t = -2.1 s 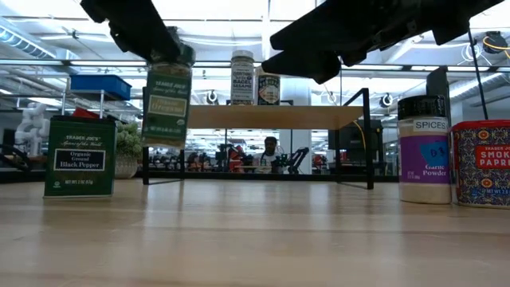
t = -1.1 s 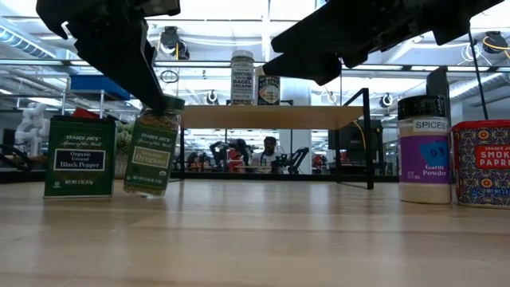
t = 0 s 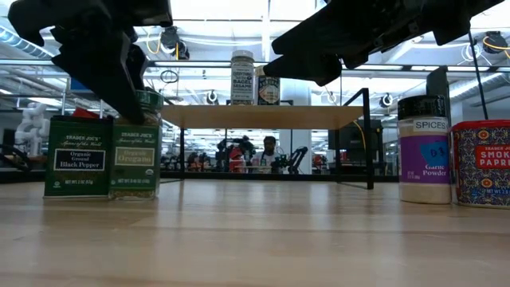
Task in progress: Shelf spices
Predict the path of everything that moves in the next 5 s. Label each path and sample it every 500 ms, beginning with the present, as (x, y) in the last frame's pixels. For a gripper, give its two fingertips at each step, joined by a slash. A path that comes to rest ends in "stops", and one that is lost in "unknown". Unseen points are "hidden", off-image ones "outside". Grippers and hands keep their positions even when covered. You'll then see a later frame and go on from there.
robot's left gripper: (150, 122)/(140, 123) (151, 117)/(139, 118) (162, 99)/(148, 96) (178, 58)/(172, 48) (205, 20)/(212, 15) (236, 24)/(245, 22) (241, 51)/(247, 46) (243, 57)/(246, 47) (245, 69)/(247, 61) (249, 66)/(251, 61) (249, 65)/(251, 62)
robot's right gripper: (272, 52)/(264, 73) (272, 52)/(264, 73) (273, 53)/(264, 73) (273, 54)/(264, 74) (274, 52)/(264, 71) (304, 48)/(289, 68) (317, 49)/(297, 69) stops

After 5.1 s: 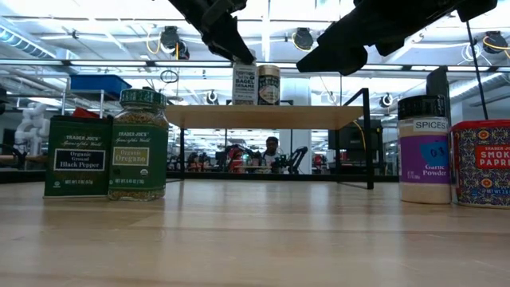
white bagel seasoning jar: (245, 79) (250, 60) (264, 26) (290, 28) (321, 68) (333, 115) (317, 127) (293, 138) (220, 116) (129, 83) (8, 99)
robot's left gripper: (250, 65)/(251, 61) (260, 41)/(259, 32) (269, 9)/outside outside (325, 50)/(332, 35) (335, 90)/(343, 82) (324, 100)/(330, 89) (308, 106)/(313, 95) (285, 104)/(287, 90) (180, 56)/(166, 29) (32, 75)/(7, 64)
robot's right gripper: (317, 48)/(297, 69) (316, 48)/(297, 69) (361, 3)/(336, 33) outside outside/(367, 15) (403, 2)/(373, 31) (404, 7)/(374, 34) (404, 7)/(374, 35) (396, 13)/(370, 36) (396, 13)/(370, 36) (358, 23)/(341, 42)

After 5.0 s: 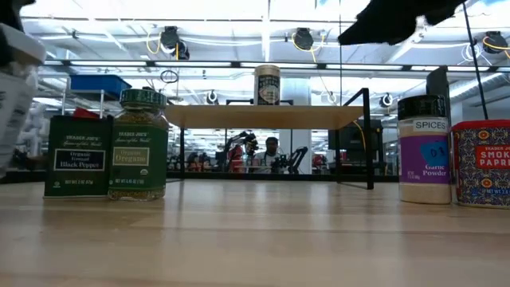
white bagel seasoning jar: (0, 100) (0, 110) (4, 116) (7, 123) (10, 128) (12, 133) (15, 137) stops
robot's left gripper: (34, 74)/(11, 64) (31, 78)/(10, 74) (35, 92)/(22, 92) (36, 90)/(22, 88) (40, 94)/(25, 93) (40, 99)/(23, 101) (42, 92)/(24, 96) (47, 89)/(32, 94) (50, 86)/(30, 93) (75, 46)/(57, 46) (78, 43)/(62, 43)
robot's right gripper: (355, 26)/(338, 44) (331, 23)/(316, 44) (331, 23)/(316, 44) (331, 23)/(316, 44) (333, 21)/(317, 43) (333, 21)/(316, 43) (301, 4)/(289, 35) (244, 17)/(241, 45) (161, 44)/(181, 68) (127, 104)/(152, 118) (130, 108)/(143, 116)

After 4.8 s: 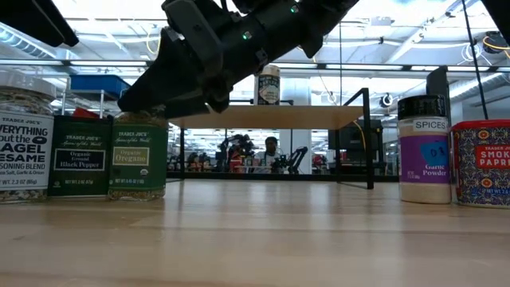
green oregano jar: (139, 145) (141, 138) (207, 81) (299, 43) (368, 43) (392, 67) (441, 77) (486, 74) (494, 100) (488, 124) (489, 136)
robot's left gripper: (77, 44)/(60, 44) (83, 39)/(70, 40) (85, 38)/(72, 41) (85, 38)/(72, 41) (85, 38)/(73, 41) (88, 35)/(78, 36) (89, 34)/(77, 36) (90, 33)/(78, 35) (94, 36)/(85, 39) stops
robot's right gripper: (127, 106)/(145, 117) (133, 99)/(146, 108) (199, 46)/(202, 61) outside/(283, 16) (354, 12)/(340, 31) (358, 69)/(348, 80) (424, 32)/(398, 60) outside/(474, 63) (475, 52)/(452, 73) (474, 83)/(452, 98) (476, 90)/(455, 103)

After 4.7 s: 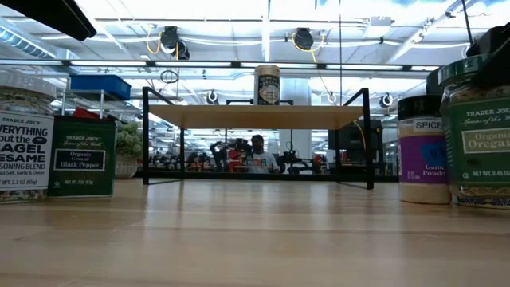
green oregano jar: (485, 131) (491, 139) (492, 142) stops
robot's left gripper: (95, 35)/(86, 38) (95, 35)/(87, 38) (95, 35)/(87, 38) (95, 35)/(87, 38) (95, 35)/(87, 37) (112, 25)/(111, 28) outside/(197, 5) (250, 13)/(264, 20) (261, 48)/(270, 42) (259, 52)/(268, 41) (258, 62)/(266, 52)
robot's right gripper: (474, 85)/(453, 100) (481, 99)/(457, 112) (480, 103)/(456, 114) (476, 102)/(450, 112) (471, 82)/(445, 94) (439, 11)/(425, 25) (390, 19)/(390, 21) (373, 37)/(373, 29) (351, 58)/(353, 44) (330, 56)/(331, 45) (317, 63)/(316, 55)

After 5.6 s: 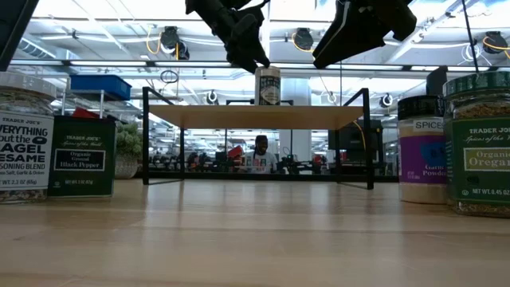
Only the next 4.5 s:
dark spice shaker with cream lid: (268, 88) (268, 88) (268, 88) (268, 88) (268, 86) (266, 76) (258, 51) (233, 27) (197, 4) (190, 56)
robot's left gripper: (260, 73)/(267, 64) (265, 84)/(271, 75) (270, 79)/(273, 71) (269, 80)/(272, 71) (269, 80)/(271, 72) (269, 80)/(271, 72) (264, 53)/(266, 40) (240, 9)/outside outside (205, 49)/(195, 29)
robot's right gripper: (316, 66)/(315, 57) (315, 65)/(314, 56) (315, 65)/(314, 56) (316, 65)/(314, 57) (316, 65)/(314, 57) (316, 65)/(314, 57) (318, 67)/(316, 58) (320, 70)/(318, 61) (320, 67)/(319, 60) (315, 31)/(314, 32)

